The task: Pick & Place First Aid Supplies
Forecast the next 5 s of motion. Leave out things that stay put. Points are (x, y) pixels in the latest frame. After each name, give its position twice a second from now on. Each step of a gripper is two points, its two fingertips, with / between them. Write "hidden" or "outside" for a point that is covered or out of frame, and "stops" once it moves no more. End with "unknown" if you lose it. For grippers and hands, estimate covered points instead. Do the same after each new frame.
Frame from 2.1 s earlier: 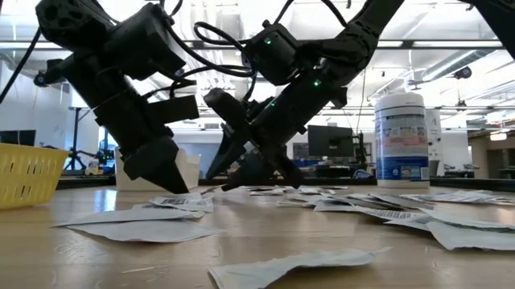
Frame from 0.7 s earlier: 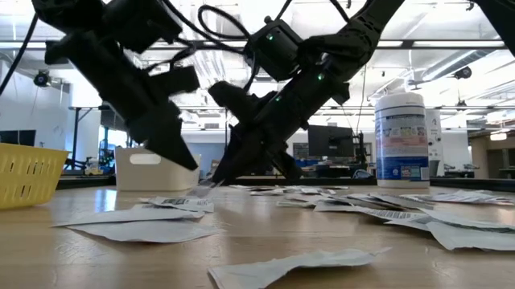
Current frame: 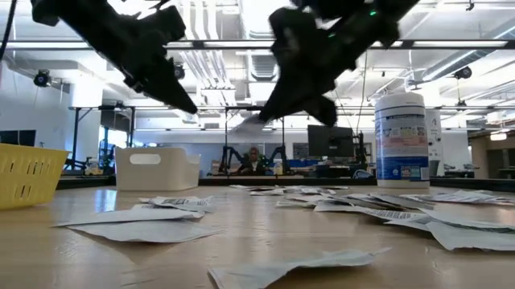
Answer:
small white first aid packet: (248, 127) (332, 83) (400, 53) hidden hidden hidden hidden hidden hidden hidden hidden
robot's left gripper: (192, 108)/(192, 108) (182, 98)/(182, 98) (180, 102)/(180, 102) (180, 102)/(180, 102) (180, 102)/(180, 102) (180, 102)/(180, 102) (180, 102)/(180, 102) (180, 102)/(180, 102) (178, 103)/(177, 102) (204, 95)/(204, 92) (240, 130)/(241, 131)
robot's right gripper: (264, 117)/(264, 117) (346, 76)/(346, 76) (473, 38)/(473, 38) outside outside outside outside outside (480, 73)/(483, 85) (419, 56)/(423, 66) (400, 78)/(405, 84)

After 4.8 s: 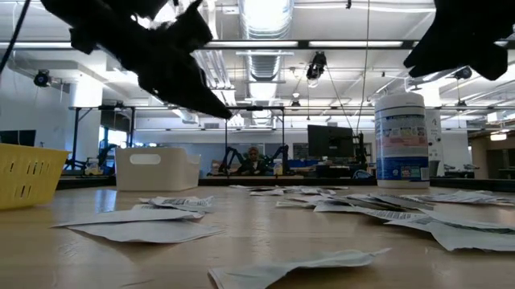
printed white first aid packet: (267, 193) (267, 193) (267, 193) (267, 193) (267, 193) (267, 193) (267, 193) (265, 190) (267, 182) (273, 173) (297, 152)
robot's left gripper: (229, 115)/(228, 116) (252, 142)/(253, 143) (257, 161)/(257, 161) (255, 174)/(255, 174) (250, 186)/(250, 186) (245, 193)/(245, 193) (240, 196)/(240, 196) (240, 198)/(240, 198) (239, 197)/(239, 197) (238, 186)/(238, 186) (236, 156)/(236, 156)
robot's right gripper: (406, 67)/(410, 75) (380, 74)/(384, 80) (343, 99)/(346, 102) (311, 132)/(314, 135) (289, 154)/(293, 156) (291, 167)/(295, 169) (273, 171)/(282, 176) (259, 187)/(270, 193) (261, 189)/(264, 191) (266, 184)/(266, 184) (313, 157)/(313, 157)

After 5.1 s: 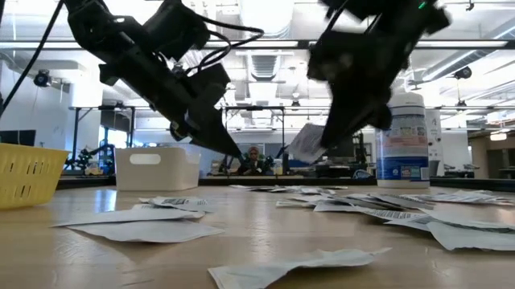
printed white first aid packet: (308, 144) (428, 80) hidden hidden hidden hidden hidden hidden hidden hidden hidden
robot's left gripper: (236, 152)/(236, 152) (233, 156)/(233, 156) (233, 156)/(233, 156) (234, 155)/(234, 155) (234, 154)/(234, 154) (235, 154)/(235, 154) (236, 153)/(236, 153) (252, 136)/(252, 136) (263, 130)/(263, 130) (277, 153)/(277, 153) (292, 159)/(292, 159)
robot's right gripper: (325, 145)/(326, 145) (431, 85)/(431, 85) outside outside outside outside outside outside (465, 82)/(470, 95) (378, 101)/(385, 107) (354, 121)/(362, 125)

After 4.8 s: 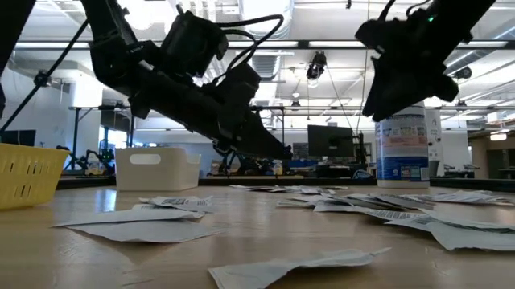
square white first aid packet: (315, 198) (315, 198) (315, 198) (315, 198) (315, 198) (317, 196) (317, 195) (317, 195) (314, 192) (307, 175) (302, 141)
robot's left gripper: (288, 153)/(288, 153) (300, 179)/(300, 179) (293, 198)/(293, 198) (287, 206)/(287, 206) (287, 207)/(287, 207) (287, 206)/(287, 206) (290, 204)/(290, 204) (291, 201)/(291, 201) (293, 197)/(293, 197) (282, 142)/(282, 142) (266, 111)/(268, 106)
robot's right gripper: (365, 116)/(373, 120) (338, 121)/(343, 126) (335, 155)/(340, 159) (324, 177)/(334, 184) (327, 195)/(339, 203) (331, 195)/(342, 205) (329, 192)/(337, 199) (326, 192)/(333, 197) (329, 192)/(329, 192) (326, 170)/(326, 170) (326, 132)/(326, 132)

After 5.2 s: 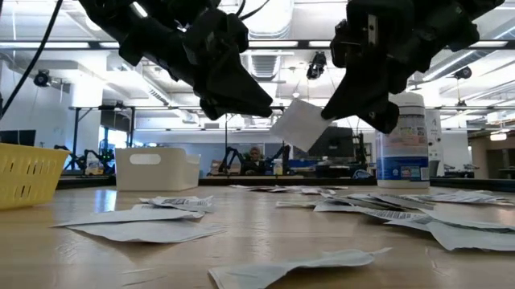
square white first aid packet: (301, 124) (299, 119) (281, 113) (276, 107) (275, 108) (267, 123) (248, 137) (201, 112) (177, 105) (163, 141) hidden
robot's left gripper: (266, 110)/(267, 100) (265, 110)/(268, 98) (265, 103)/(265, 89) (264, 96)/(264, 92) (263, 95)/(263, 95) (256, 113)/(256, 113) (237, 130)/(237, 130) (194, 103)/(194, 103) (173, 98)/(173, 98) (159, 131)/(159, 131) (165, 147)/(165, 147)
robot's right gripper: (324, 118)/(324, 118) (325, 113)/(325, 113) (303, 108)/(303, 108) (301, 106)/(301, 106) (302, 109)/(302, 109) (302, 114)/(302, 114) (302, 111)/(302, 111) stops

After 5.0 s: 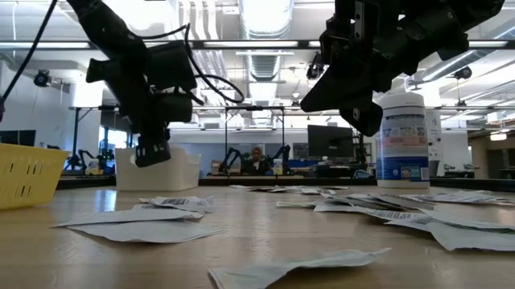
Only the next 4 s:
robot's left gripper: (165, 147)/(165, 147) (169, 148)/(169, 148) (167, 144)/(168, 149) (170, 127)/(171, 133) (187, 119)/(188, 122) (222, 111)/(221, 110) (238, 103)/(235, 99) (259, 136)/(258, 136) (285, 154)/(287, 155)
robot's right gripper: (303, 108)/(303, 108) (298, 106)/(300, 115) (298, 102)/(301, 119) (305, 85)/(306, 104) (341, 66)/(340, 80) (346, 90)/(346, 101) (337, 138)/(338, 147) (321, 138)/(324, 145) (309, 147)/(313, 151)

